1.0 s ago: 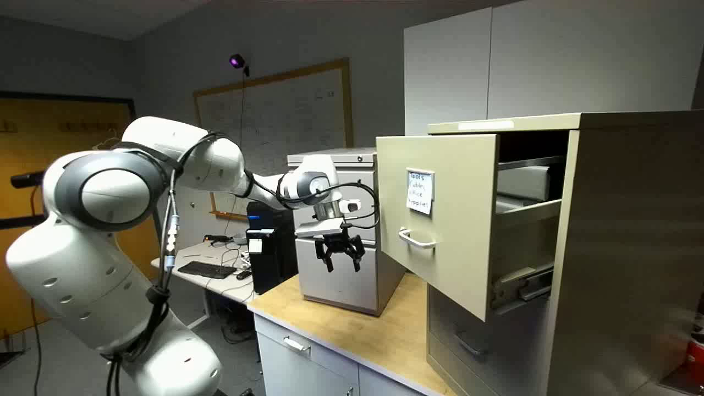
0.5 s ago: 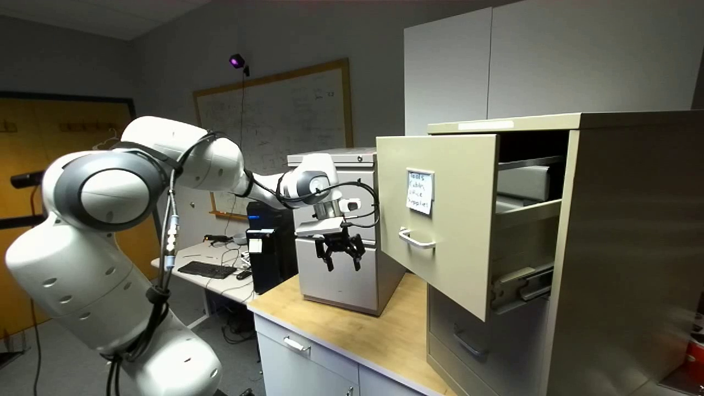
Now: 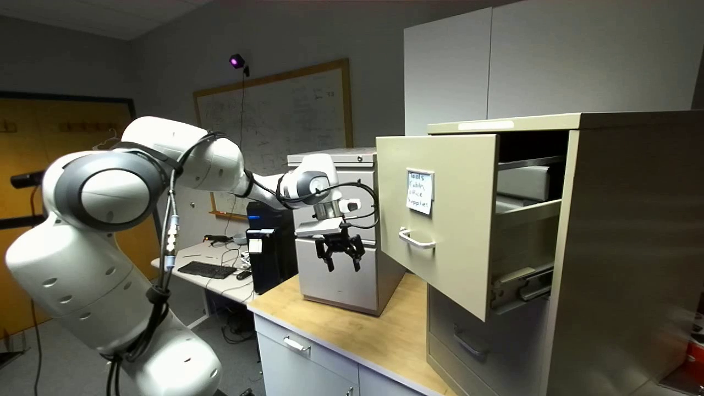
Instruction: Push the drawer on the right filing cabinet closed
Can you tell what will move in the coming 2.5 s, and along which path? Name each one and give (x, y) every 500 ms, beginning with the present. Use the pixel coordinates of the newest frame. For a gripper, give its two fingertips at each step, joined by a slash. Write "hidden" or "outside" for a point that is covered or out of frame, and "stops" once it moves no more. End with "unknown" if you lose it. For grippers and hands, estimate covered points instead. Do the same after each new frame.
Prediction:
gripper: (357, 270)/(332, 270) (355, 262)/(345, 262) (369, 249)/(369, 249) (388, 246)/(388, 246) (389, 245)/(389, 245) (395, 244)/(395, 244)

